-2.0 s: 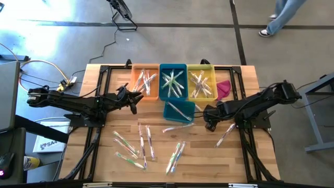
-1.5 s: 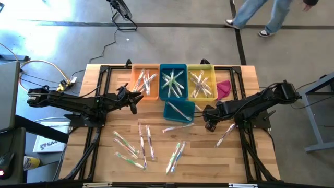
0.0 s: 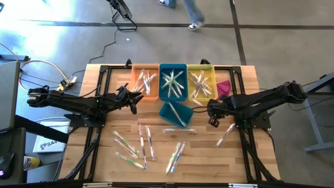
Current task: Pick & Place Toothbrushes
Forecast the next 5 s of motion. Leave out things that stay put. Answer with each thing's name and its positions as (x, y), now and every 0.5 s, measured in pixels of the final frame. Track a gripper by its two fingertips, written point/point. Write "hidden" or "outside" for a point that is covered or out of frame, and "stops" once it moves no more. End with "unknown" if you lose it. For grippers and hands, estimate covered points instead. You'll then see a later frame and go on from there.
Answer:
wrapped red toothbrush: (204, 108) (191, 101) (183, 101) (180, 104) (177, 108) (176, 110) (176, 109) (176, 109) (176, 109) (176, 108) (174, 107)
robot's right gripper: (213, 112)/(213, 112) (200, 108)/(200, 108) (187, 107)/(187, 107) (184, 109)/(184, 109) (181, 116)/(181, 116) (182, 117)/(182, 115) (181, 120)/(182, 117) (183, 128)/(183, 128) (188, 132)/(188, 132) (190, 124)/(190, 124) (189, 115)/(189, 115)

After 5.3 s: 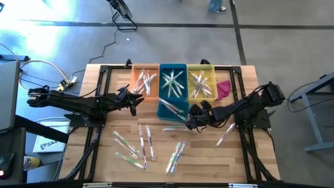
robot's right gripper: (189, 112)/(189, 112) (189, 107)/(189, 107) (195, 108)/(195, 108) (192, 118)/(192, 118) (192, 120)/(192, 120) (188, 121)/(188, 121) (191, 127)/(191, 127) (191, 129)/(191, 127) stops

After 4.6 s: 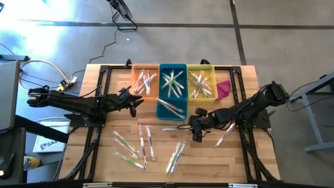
wrapped pink toothbrush: (178, 129) (178, 129) (178, 129) (178, 129) (179, 129) (181, 130) (179, 127) (173, 112) (170, 107) stops
robot's right gripper: (189, 130)/(190, 125) (189, 130)/(190, 125) (189, 130)/(190, 125) (189, 131)/(189, 126) (189, 132)/(189, 127) (189, 131)/(190, 131) (189, 130)/(189, 130) (182, 116)/(182, 116) (174, 109)/(174, 109) (174, 110)/(174, 110) (177, 111)/(178, 110)

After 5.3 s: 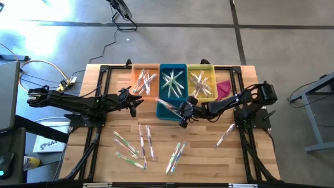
robot's right gripper: (177, 112)/(177, 112) (176, 113)/(177, 109) (175, 109)/(176, 105) (178, 116)/(178, 115) (203, 133)/(203, 133) (224, 137)/(224, 137) (225, 138)/(225, 138) (222, 137)/(223, 137) (224, 140)/(228, 140) (224, 140)/(229, 140) (220, 138)/(225, 138)

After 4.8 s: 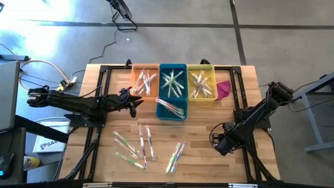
wrapped purple toothbrush: hidden hidden hidden hidden (213, 130) (205, 117) (201, 95) (200, 81) (200, 78) (201, 81) (200, 83)
robot's right gripper: (223, 139)/(228, 140) (219, 138)/(224, 139) (218, 139)/(223, 139) (217, 139)/(217, 139) (216, 137)/(216, 137) (208, 125)/(208, 125) (204, 104)/(205, 104) (201, 86)/(201, 86) (203, 85)/(203, 85) (204, 87)/(204, 87) (202, 89)/(205, 87)

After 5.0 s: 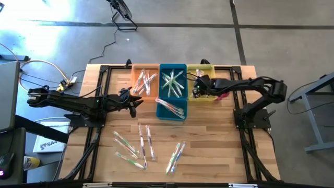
wrapped green toothbrush: (173, 158) (173, 158) (173, 158) (173, 158) (173, 158) (173, 158) (173, 158) (173, 158) (173, 158) (172, 158) (163, 144)
wrapped blue toothbrush: (178, 157) (178, 157) (178, 157) (178, 157) (178, 157) (178, 157) (178, 157) (178, 157) (178, 157) (179, 156) (174, 149)
wrapped purple toothbrush: (150, 142) (150, 142) (150, 142) (150, 142) (150, 142) (150, 142) (150, 142) (150, 142) (150, 142) (150, 142) (147, 135)
robot's right gripper: (202, 89)/(205, 87) (200, 87)/(202, 86) (196, 88)/(198, 87) (182, 101)/(182, 99) (181, 105)/(181, 102) (181, 128)/(179, 122) (183, 141)/(180, 135) (185, 152)/(182, 146) (183, 150)/(181, 145) (185, 149)/(183, 144) (185, 147)/(185, 147)

